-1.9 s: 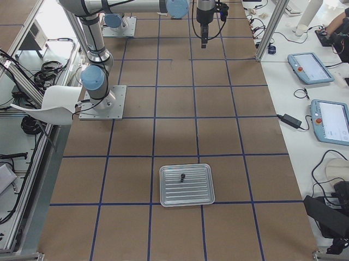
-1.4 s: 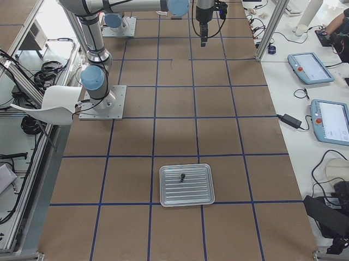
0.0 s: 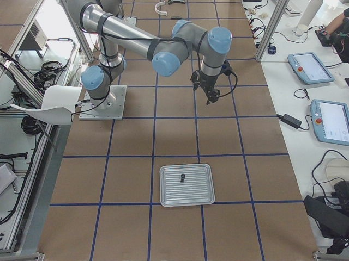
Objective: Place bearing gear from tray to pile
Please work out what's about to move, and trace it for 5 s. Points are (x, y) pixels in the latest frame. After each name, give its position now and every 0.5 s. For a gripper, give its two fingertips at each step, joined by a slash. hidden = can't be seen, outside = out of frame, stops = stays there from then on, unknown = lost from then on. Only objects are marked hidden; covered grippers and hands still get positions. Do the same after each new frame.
small black bearing gear: (182, 181) (182, 181) (182, 181) (182, 181) (182, 181) (183, 177) (188, 167) (195, 152) (209, 100) (198, 76) (188, 55)
robot's right gripper: (196, 92)/(208, 105) (190, 133)/(206, 144) (182, 168)/(199, 175) (175, 174)/(191, 181) (175, 177)/(188, 182) (179, 180)/(182, 181) (182, 174)/(184, 175) (199, 139)/(201, 141) (208, 92)/(210, 94) (199, 64)/(200, 66) (186, 55)/(186, 56)

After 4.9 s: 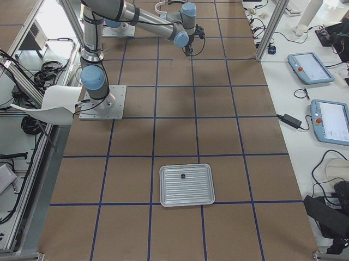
small black bearing gear: (188, 55) (187, 57) (187, 59) hidden hidden hidden (184, 60) (187, 50) (190, 40) hidden hidden
larger black bearing gear: (183, 176) (183, 176) (183, 176) (183, 176) (183, 176) (183, 176) (183, 176) (183, 173) (183, 170) (186, 140) (189, 101)
robot's left gripper: outside outside outside (190, 7)/(190, 13) (190, 34)/(188, 41) (187, 47)/(186, 55) (184, 53)/(183, 61) (182, 57)/(182, 59) (187, 46)/(187, 47) (188, 15)/(188, 16) (179, 0)/(179, 1)
robot's right gripper: (187, 55)/(187, 56) (183, 56)/(184, 57) (191, 57)/(194, 65) (198, 78)/(205, 89) (190, 113)/(200, 125) (179, 155)/(191, 167) (175, 169)/(188, 180) (178, 173)/(185, 179) (180, 172)/(183, 174) (189, 132)/(192, 135) (196, 81)/(198, 84)

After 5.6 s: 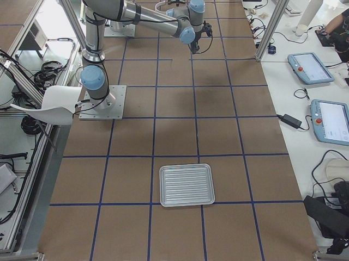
larger black bearing gear: (194, 53) (189, 53) (185, 53) (185, 53) (185, 53) (185, 53) (185, 53) (187, 49) (189, 45) hidden hidden
robot's left gripper: (175, 6)/(175, 7) (177, 6)/(177, 8) outside/(184, 1) (191, 7)/(191, 12) (190, 29)/(191, 35) (184, 45)/(185, 52) (184, 50)/(184, 56) (184, 52)/(184, 55) (188, 44)/(188, 46) (191, 20)/(190, 22) (184, 8)/(183, 9)
robot's right gripper: (193, 52)/(194, 54) (184, 50)/(185, 53) (188, 48)/(189, 53) (200, 34)/(202, 43) (196, 30)/(198, 39) (193, 29)/(195, 39) stops

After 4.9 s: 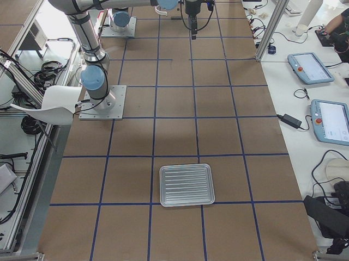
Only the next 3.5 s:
robot's left gripper: (184, 8)/(184, 10) (181, 7)/(181, 8) (179, 10)/(179, 12) (177, 11)/(176, 13) (177, 9)/(176, 11) outside/(180, 5) outside/(186, 3) outside

